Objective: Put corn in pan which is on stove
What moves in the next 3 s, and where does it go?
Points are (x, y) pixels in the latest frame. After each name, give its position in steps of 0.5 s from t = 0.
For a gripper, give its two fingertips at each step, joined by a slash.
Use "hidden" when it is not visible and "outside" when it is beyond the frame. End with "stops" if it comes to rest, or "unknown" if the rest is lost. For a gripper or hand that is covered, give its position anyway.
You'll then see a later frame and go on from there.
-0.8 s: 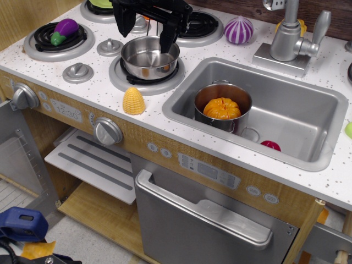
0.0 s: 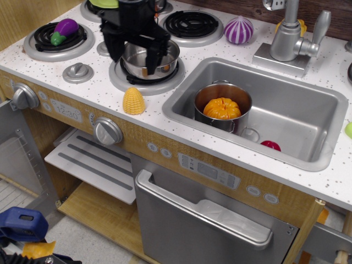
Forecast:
yellow toy corn: (134, 102) (134, 102) (134, 102) (134, 102) (135, 102) (130, 89) (123, 55)
black robot gripper: (116, 62)/(151, 75) (117, 74)/(152, 85) (119, 87)/(153, 96) (118, 98)/(151, 105) (120, 102)/(146, 107) (116, 89)/(138, 95) (110, 52)/(131, 62)

